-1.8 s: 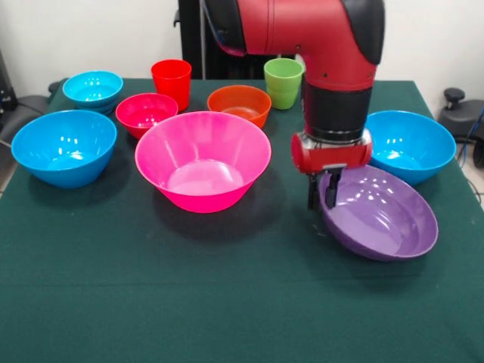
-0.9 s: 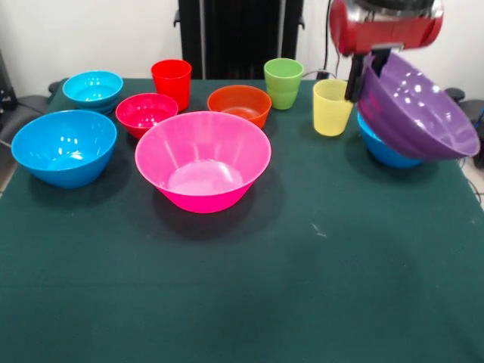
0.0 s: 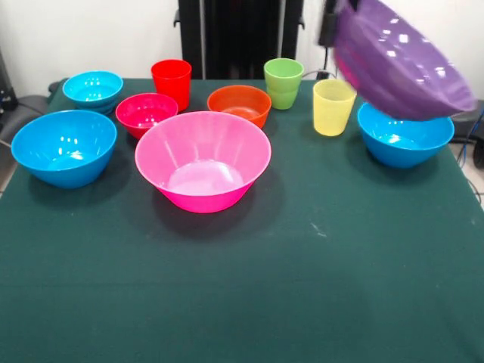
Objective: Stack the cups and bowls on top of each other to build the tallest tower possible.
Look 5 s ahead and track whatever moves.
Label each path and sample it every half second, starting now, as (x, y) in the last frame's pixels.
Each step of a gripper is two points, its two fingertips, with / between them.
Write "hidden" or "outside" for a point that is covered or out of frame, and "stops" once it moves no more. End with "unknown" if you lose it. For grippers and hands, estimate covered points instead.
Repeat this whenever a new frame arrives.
purple bowl: (399, 61) (289, 55) (250, 58) (265, 67) (282, 77) (276, 82) (256, 84) (253, 86) (260, 87) (260, 85) (243, 86)
gripper: (336, 46)/(336, 46) (217, 39)/(217, 39) (175, 39)/(175, 39) (207, 55)/(207, 55) (228, 73)/(228, 73) (214, 76)/(214, 76) (193, 79)/(193, 79) (190, 82)/(190, 82) (203, 85)/(203, 85) (200, 84)/(200, 84) (181, 85)/(181, 85)

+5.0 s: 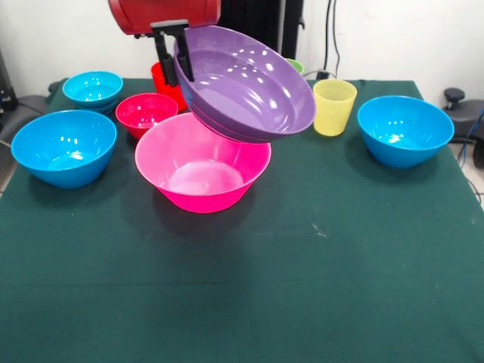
purple bowl: (244, 85) (228, 86) (222, 94) (224, 103) (229, 106) (227, 105) (222, 104) (211, 121) (216, 136) (227, 141) (231, 141)
gripper: (185, 84)/(185, 84) (169, 85)/(169, 85) (161, 93)/(161, 93) (167, 105)/(167, 105) (175, 109)/(175, 109) (173, 107)/(173, 107) (167, 108)/(167, 108) (156, 123)/(156, 123) (165, 142)/(165, 142) (179, 148)/(179, 148) (182, 148)/(182, 148)

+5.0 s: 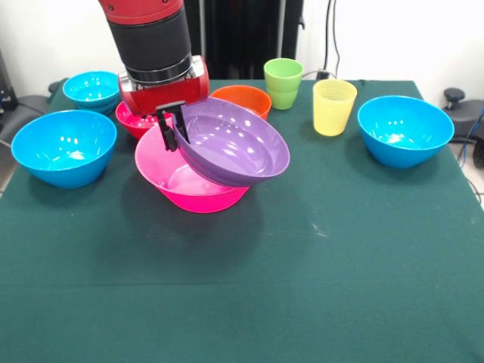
purple bowl: (231, 141) (225, 141) (216, 141) (213, 141) (210, 140) (216, 136) (221, 136) (230, 135) (234, 134) (235, 135) (225, 146)
gripper: (182, 148)/(182, 148) (176, 147)/(176, 147) (166, 146)/(166, 146) (164, 147)/(164, 147) (164, 145)/(164, 145) (170, 142)/(170, 142) (175, 142)/(175, 142) (187, 143)/(187, 143) (192, 143)/(192, 143) (191, 143)/(191, 143) (191, 143)/(186, 144)

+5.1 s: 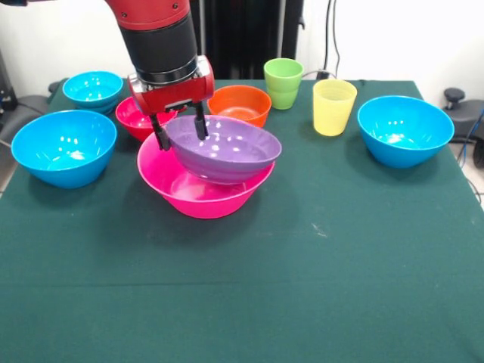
purple bowl: (223, 149) (219, 150) (209, 162) (207, 171) (213, 172) stops
gripper: (193, 142)/(184, 145) (204, 140)/(177, 148) (206, 139)/(178, 148) (208, 122)/(179, 131) (208, 75)/(176, 82) (227, 32)/(190, 39) (159, 46)/(120, 53) (100, 53)/(63, 61) (126, 74)/(91, 83) (146, 96)/(113, 106) (157, 110)/(125, 121)

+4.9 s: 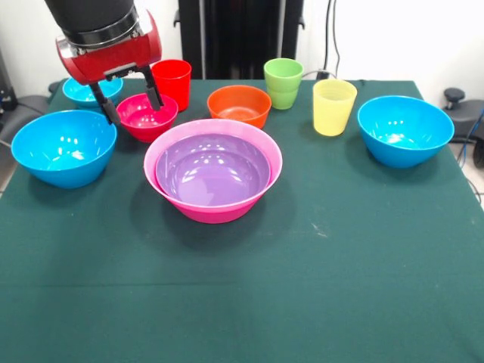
gripper: (156, 110)/(125, 121) (146, 109)/(115, 120) (132, 105)/(101, 116) (141, 115)/(110, 126) (160, 134)/(130, 145) (151, 115)/(121, 126) (108, 36)/(76, 45) (53, 27)/(17, 31) (27, 45)/outside (47, 77)/(7, 79) (77, 104)/(41, 108)

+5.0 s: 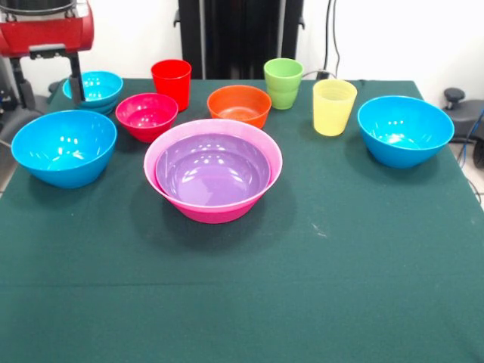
gripper: (77, 104)/(41, 108) (74, 107)/(39, 112) (67, 109)/(33, 114) (67, 110)/(33, 114) (70, 115)/(36, 120) (84, 130)/(52, 136) (87, 135)/(56, 142) (80, 135)/(51, 143) (74, 135)/(45, 144) (70, 136)/(40, 145) (65, 137)/(35, 146)

